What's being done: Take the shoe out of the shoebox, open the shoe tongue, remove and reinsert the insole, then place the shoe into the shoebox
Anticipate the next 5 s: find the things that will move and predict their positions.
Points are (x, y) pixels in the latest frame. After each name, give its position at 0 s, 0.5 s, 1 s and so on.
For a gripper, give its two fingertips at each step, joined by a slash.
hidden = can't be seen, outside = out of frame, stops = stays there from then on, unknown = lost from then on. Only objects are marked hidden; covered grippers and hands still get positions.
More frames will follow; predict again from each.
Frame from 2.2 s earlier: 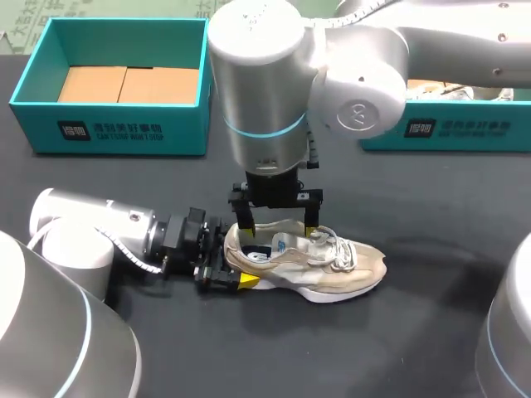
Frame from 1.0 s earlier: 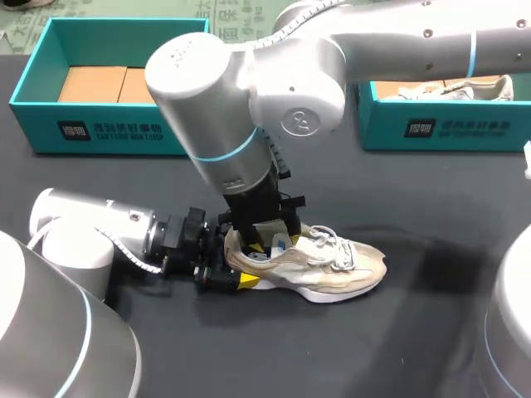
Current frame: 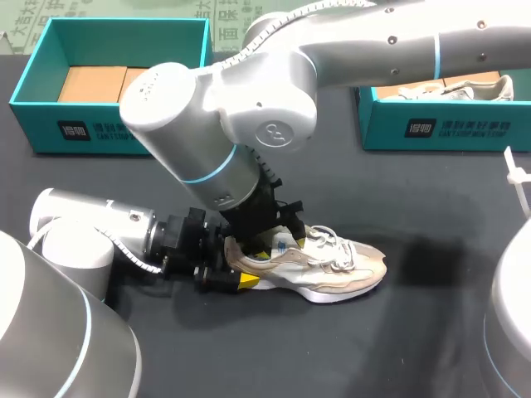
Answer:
robot's right gripper: (272, 254)/(301, 244) (272, 254)/(303, 244) (284, 249)/(314, 238) (294, 244)/(324, 234) (291, 254)/(320, 247) (299, 251)/(319, 246) (318, 243)/(321, 242) (338, 240)/(341, 240) (341, 238)/(344, 239) (350, 254)/(353, 255) (356, 260)/(360, 261)

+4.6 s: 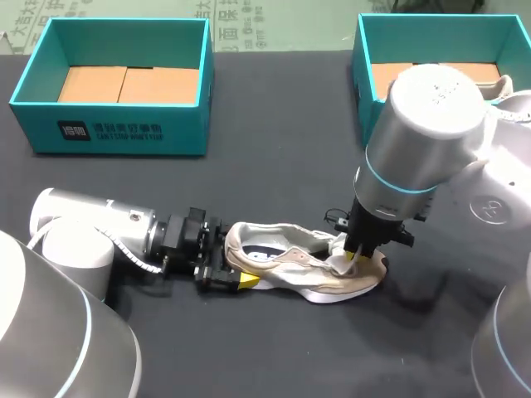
robot's right gripper: (352, 254)/(355, 255) (356, 260)/(363, 262) (373, 249)/(390, 255) (399, 225)/(421, 229) (383, 192)/(387, 191) (325, 182)/(326, 181) (293, 188)/(294, 187) (275, 201)/(276, 199) (253, 217)/(253, 215) (254, 218)/(255, 216) (263, 233)/(263, 231)

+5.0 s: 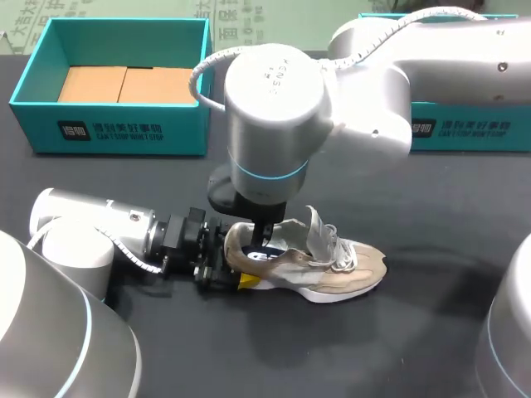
black insole: (305, 267) (305, 267) (305, 267) (305, 267) (305, 267) (305, 267) (305, 268) (305, 267) (305, 264) (302, 259) (296, 254)
robot's right gripper: (263, 233)/(263, 231) (266, 241)/(267, 240) (266, 252)/(267, 251) (282, 259)/(282, 258) (293, 266)/(297, 252) (289, 270)/(293, 255) (289, 276)/(290, 269) (289, 274)/(289, 271) (293, 271)/(293, 266) (303, 261)/(303, 256) (282, 245)/(281, 241)

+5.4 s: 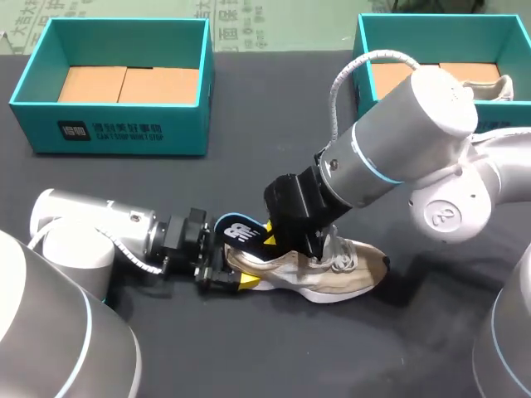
black insole: (283, 250) (279, 248) (279, 248) (279, 248) (279, 248) (279, 248) (279, 248) (279, 248) (277, 247) (267, 240) (262, 237)
robot's right gripper: (269, 243)/(268, 238) (273, 247)/(269, 229) (269, 238)/(265, 223) (267, 241)/(262, 226) (270, 234)/(264, 220) (270, 231)/(264, 219) (268, 236)/(263, 223) (263, 244)/(260, 234) (262, 251)/(260, 243) (255, 243)/(254, 241) (245, 236)/(244, 234)

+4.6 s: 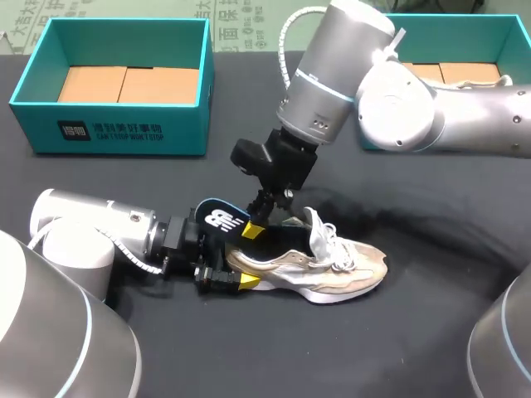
black insole: (265, 239) (261, 237) (238, 198) (242, 193) (265, 182) (277, 171) (307, 180) (329, 174) (343, 178) (341, 181) (340, 182)
robot's right gripper: (248, 237)/(247, 235) (244, 236)/(244, 233) (221, 192)/(219, 189) (227, 184)/(226, 181) (250, 170)/(249, 167) (263, 153)/(263, 151) (293, 168)/(293, 165) (322, 150)/(323, 149) (337, 153)/(337, 151) (335, 159)/(336, 157) (335, 159)/(336, 157)

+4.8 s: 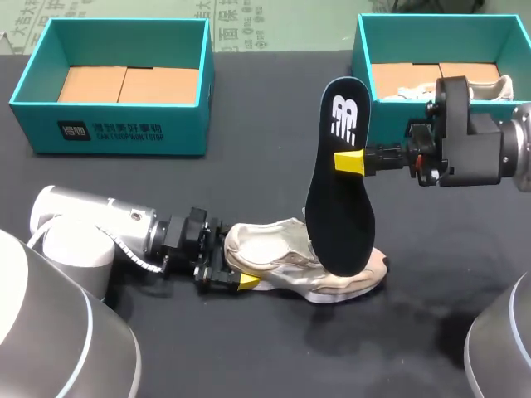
robot's left gripper: (264, 244)/(260, 278) (257, 242)/(253, 279) (240, 239)/(237, 276) (237, 236)/(233, 274) (228, 231)/(217, 269) (228, 224)/(214, 262) (239, 213)/(228, 253) (246, 210)/(235, 249) (267, 197)/(258, 236) (286, 208)/(280, 240) (288, 224)/(285, 240)

